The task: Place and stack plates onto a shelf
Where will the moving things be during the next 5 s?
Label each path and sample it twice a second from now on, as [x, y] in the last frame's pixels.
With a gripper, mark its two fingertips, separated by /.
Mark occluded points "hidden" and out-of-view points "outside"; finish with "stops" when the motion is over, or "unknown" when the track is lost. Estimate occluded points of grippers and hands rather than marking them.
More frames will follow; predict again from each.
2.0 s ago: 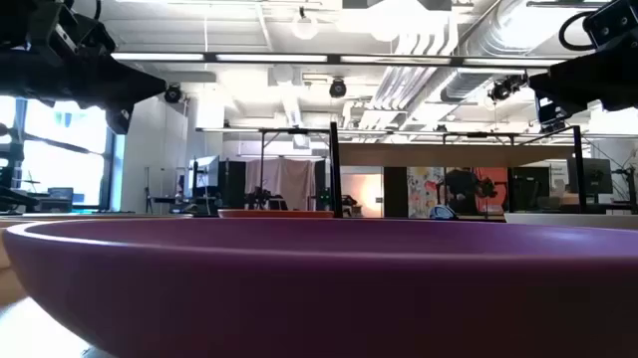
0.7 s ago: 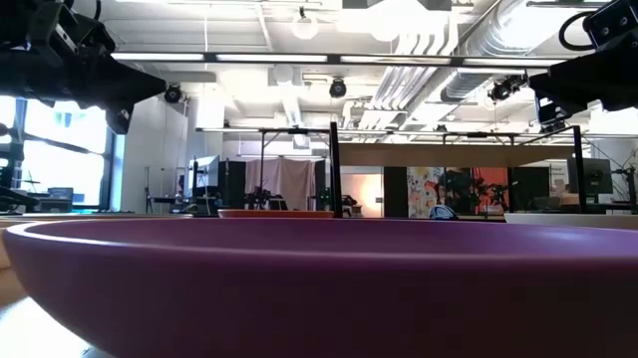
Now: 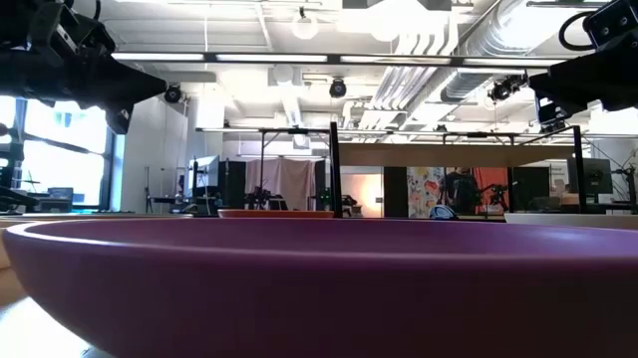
robot's left gripper: [166, 87]/[166, 86] [167, 87]/[167, 87] [170, 70]/[170, 70] [169, 55]/[169, 54] [169, 45]/[169, 45] outside outside outside outside [213, 0]/[213, 0] [215, 3]/[215, 3]
robot's right gripper: [547, 76]/[532, 83] [547, 76]/[532, 83] [547, 75]/[532, 83] [547, 76]/[531, 83] [543, 56]/[528, 65] outside outside outside [515, 31]/[516, 52] [520, 103]/[527, 119] [535, 167]/[545, 176]

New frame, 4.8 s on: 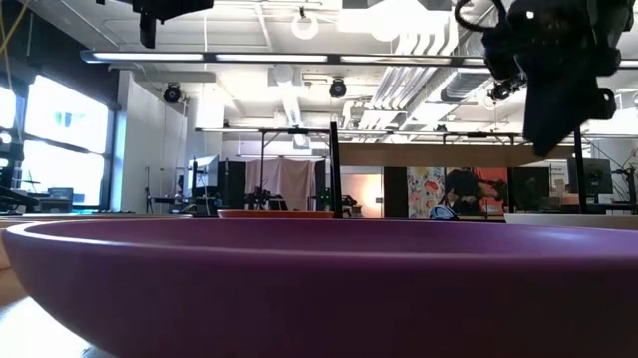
white plate: [612, 232] [612, 232] [612, 232] [610, 229] [599, 215] [563, 182] [509, 133] [472, 66] [447, 36] [444, 56] [460, 84]
robot's right gripper: [529, 144]/[538, 155] [549, 199]/[559, 204] [567, 234]/[575, 235] [579, 239]/[581, 240] [576, 212]/[576, 212] [537, 143]/[537, 143] [491, 45]/[491, 45] outside outside [451, 9]/[451, 9] [468, 75]/[468, 75]

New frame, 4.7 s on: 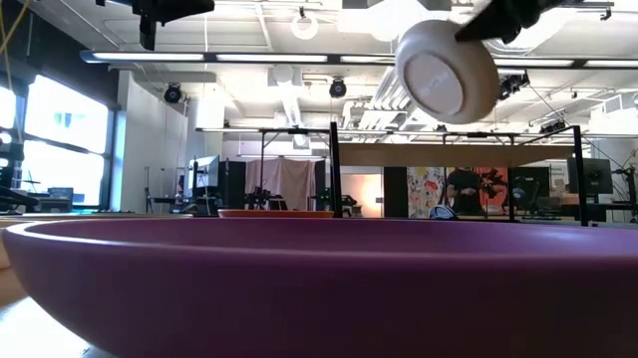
white plate: [448, 72] [469, 92] [490, 113] [498, 127] [498, 134] [496, 134] stops
robot's left gripper: [215, 6]/[215, 6] [215, 16]/[215, 15] [220, 22]/[220, 22] [222, 26]/[222, 26] [222, 25]/[222, 25] [222, 25]/[222, 25] [223, 24]/[223, 23] [223, 24]/[223, 23] [224, 22]/[224, 21] [234, 84]/[234, 84] [210, 140]/[210, 139]
robot's right gripper: [455, 43]/[455, 43] [479, 89]/[479, 89] [503, 110]/[503, 110] [508, 122]/[508, 122] [504, 136]/[504, 136] [501, 136]/[500, 135] [498, 135]/[496, 133] [493, 127]/[492, 125] [476, 76]/[476, 77] [468, 31]/[468, 37] [468, 31]/[469, 37]

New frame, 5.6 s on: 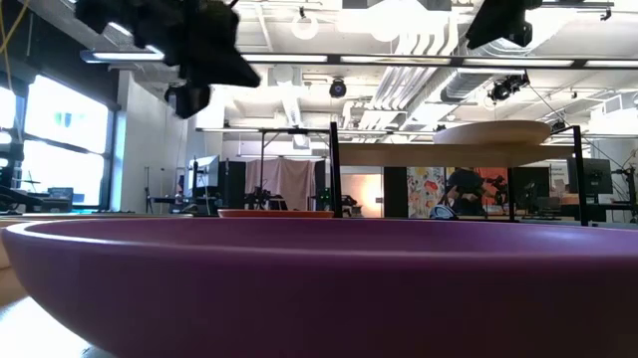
orange plate: [276, 218] [276, 218] [276, 218] [276, 218] [276, 218] [276, 218] [268, 205] [257, 185] [250, 133] [284, 74] [310, 55]
robot's left gripper: [264, 84]/[264, 84] [283, 114]/[283, 114] [264, 153]/[265, 152] [259, 192]/[258, 193] [254, 210]/[252, 212] [249, 225]/[247, 228] [251, 218]/[250, 218] [242, 193]/[242, 193] [236, 137]/[236, 137] [268, 72]/[268, 72] [274, 53]/[274, 53]
robot's right gripper: [466, 42]/[468, 48] [466, 46]/[467, 53] [467, 42]/[468, 49] [467, 42]/[468, 49] [467, 42]/[468, 49] [467, 42]/[468, 49] [467, 42]/[468, 49] [464, 40]/[465, 47] [464, 39]/[465, 46] [462, 41]/[463, 48] [447, 68]/[450, 79]

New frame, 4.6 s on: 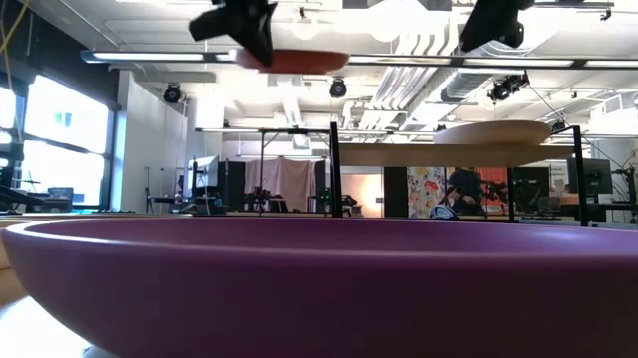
orange plate: [292, 62] [315, 53] [329, 48] [337, 42] [343, 38] [350, 36] [355, 36] [372, 36] [395, 51] [426, 74] [458, 85]
robot's left gripper: [272, 64]/[272, 64] [274, 52]/[274, 52] [273, 52]/[273, 52] [276, 51]/[275, 51] [284, 45]/[284, 45] [299, 36]/[296, 38] [308, 35]/[301, 42] [306, 16]/[304, 24] outside outside outside
robot's right gripper: [460, 45]/[461, 52] [438, 71]/[442, 83] [399, 45]/[407, 64] [383, 36]/[392, 54] [385, 40]/[391, 52] [389, 46]/[389, 47] [389, 47]/[389, 48] [402, 45]/[402, 46] [430, 58]/[430, 58] [462, 83]/[462, 83] [502, 71]/[502, 71]

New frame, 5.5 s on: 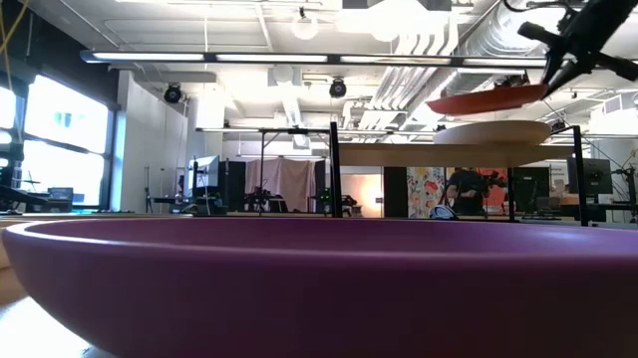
orange plate: [487, 100] [495, 112] [490, 123] [489, 124] stops
robot's left gripper: outside outside outside outside outside outside [208, 0]/outside [170, 57]/[169, 54] [167, 91]/[166, 87] [173, 91]/[172, 88] [175, 93]/[177, 90]
robot's right gripper: [538, 99]/[538, 99] [548, 109]/[548, 109] [539, 121]/[539, 121] [535, 120]/[541, 122] [531, 116]/[544, 121] [516, 101]/[528, 108] [508, 81]/[519, 91] [475, 51]/[483, 63] [465, 38]/[473, 55] [559, 40]/[558, 64] outside

